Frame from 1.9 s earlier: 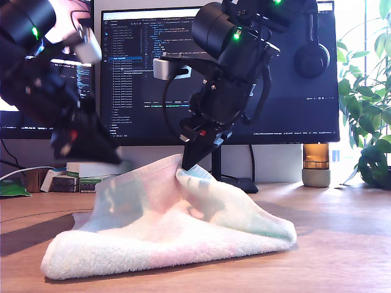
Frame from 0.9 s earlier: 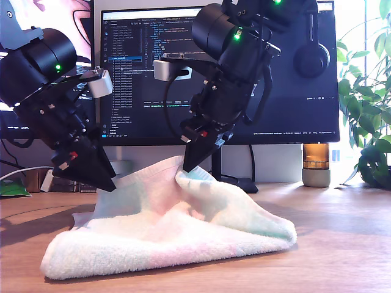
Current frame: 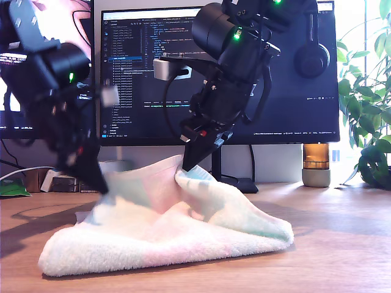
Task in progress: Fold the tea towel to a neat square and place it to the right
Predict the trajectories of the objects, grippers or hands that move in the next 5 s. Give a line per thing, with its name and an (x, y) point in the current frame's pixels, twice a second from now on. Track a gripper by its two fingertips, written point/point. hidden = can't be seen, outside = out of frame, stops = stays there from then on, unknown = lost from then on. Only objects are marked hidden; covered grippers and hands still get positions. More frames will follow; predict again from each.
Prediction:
pastel checked tea towel: (164, 222) (159, 217) (156, 215) (156, 214) (156, 213) (156, 214) (156, 216) (155, 219) stops
left gripper: (104, 193)/(108, 189) (91, 175)/(95, 172) (82, 166)/(87, 163) (82, 168)/(86, 165) (82, 171)/(86, 168) (83, 172)/(84, 169) (85, 171)/(81, 170) (88, 170)/(77, 170) (95, 162)/(85, 161) (103, 152)/(97, 149) (91, 123)/(92, 119)
right gripper: (187, 171)/(183, 168) (187, 170)/(183, 167) (186, 167)/(182, 164) (184, 162)/(180, 159) (182, 157)/(178, 154) (179, 157)/(176, 154) (177, 164)/(174, 160) (175, 170)/(171, 167) stops

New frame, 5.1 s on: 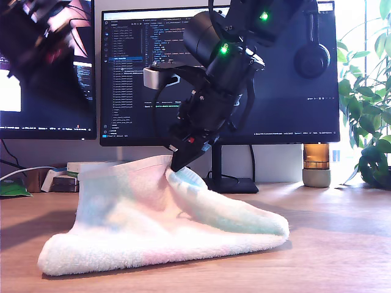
pastel checked tea towel: (155, 220) (155, 220) (158, 220) (160, 223) (163, 225) (165, 228) (149, 231) stops
left gripper: (88, 117)/(90, 112) (86, 173)/(90, 169) (77, 262)/(84, 257) (77, 262)/(84, 257) (77, 261)/(84, 256) (77, 261)/(84, 256) (48, 262)/(59, 258) stops
right gripper: (175, 172)/(172, 168) (175, 172)/(172, 168) (175, 171)/(171, 168) (196, 179)/(192, 177) (218, 188)/(212, 186) (239, 197)/(233, 195) (260, 192)/(247, 184) (249, 200)/(232, 193) (241, 207)/(222, 202) (246, 212)/(235, 213) (250, 217)/(240, 220)

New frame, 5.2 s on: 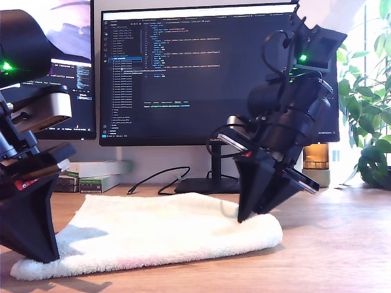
right gripper: (250, 219)/(240, 222) (252, 210)/(236, 207) (235, 187)/(221, 182) (225, 178)/(211, 173) (219, 182)/(211, 179) (217, 192)/(213, 189) (218, 199)/(214, 196) (218, 201)/(213, 197) (217, 201)/(212, 197) (217, 198)/(213, 195) (220, 195)/(216, 192)

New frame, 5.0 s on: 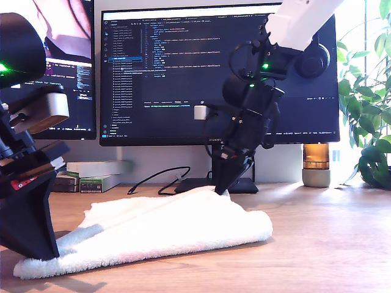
pastel checked tea towel: (150, 229) (151, 230) (151, 230) (148, 231) (134, 238) (134, 238) (134, 238) (134, 238) (136, 238) (143, 238) (148, 240)
left gripper: (48, 260)/(59, 255) (48, 260)/(59, 255) (50, 261)/(60, 256) (45, 264)/(55, 260) (18, 275)/(31, 270) (39, 257)/(48, 252) (74, 216)/(79, 212) (88, 208)/(93, 204) (92, 226)/(97, 223) (91, 226)/(97, 222) (94, 225)/(99, 220)
right gripper: (220, 195)/(216, 192) (221, 195)/(215, 192) (213, 171)/(206, 169) (203, 163)/(199, 161) (202, 162)/(198, 160) (224, 162)/(219, 159) (234, 155)/(227, 150) (222, 190)/(217, 185) (233, 214)/(226, 210) (249, 242)/(241, 240) (255, 244)/(247, 243)

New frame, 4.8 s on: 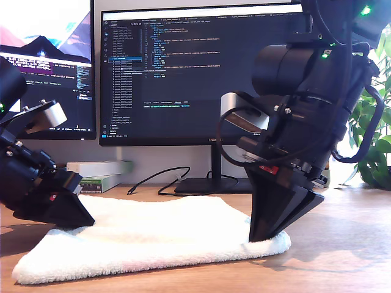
pastel checked tea towel: (149, 238) (145, 242) (153, 245) (154, 245) (154, 245) (154, 245) (154, 245) (154, 245) (154, 245) (152, 247) (154, 242)
left gripper: (90, 226)/(95, 222) (100, 223)/(106, 217) (98, 178)/(102, 173) (89, 146)/(93, 140) (82, 114)/(88, 105) (62, 115)/(73, 104) (31, 185)/(54, 168) (0, 269)/(34, 245) (11, 284)/(36, 259) (13, 292)/(27, 272) (28, 250)/(35, 238)
right gripper: (257, 242)/(249, 240) (252, 248)/(244, 247) (261, 258)/(251, 256) (253, 208)/(244, 204) (269, 135)/(262, 130) (292, 102)/(285, 96) (295, 123)/(286, 116) (293, 151)/(283, 146) (290, 150)/(276, 142) (284, 150)/(267, 139) (271, 173)/(252, 158)

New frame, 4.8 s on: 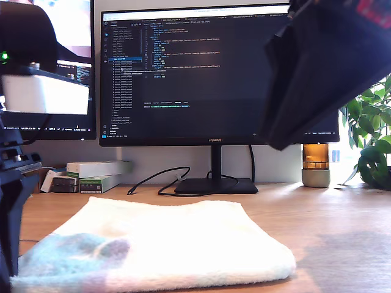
pastel checked tea towel: (148, 248) (161, 233) (154, 209) (148, 202) (147, 208) (166, 233) (181, 243) (193, 240) (199, 238) (192, 241) (191, 247)
left gripper: (6, 292)/(13, 278) (62, 184)/(68, 178) (84, 141)/(90, 135) (76, 127)/(82, 121) (67, 125)/(74, 117) (36, 153)/(48, 142) (38, 168)/(51, 156) (67, 178)/(77, 168) (85, 195)/(92, 188) (92, 201)/(98, 195) (96, 220)/(101, 214)
right gripper: (279, 150)/(259, 137) (259, 207)/(241, 189) (248, 250)/(236, 223) (263, 270)/(253, 226) (289, 275)/(282, 242) (359, 291)/(352, 269) (384, 266)/(375, 250) (357, 237)/(348, 224) (315, 216)/(311, 208) (288, 222)/(285, 215) (279, 232)/(276, 225)

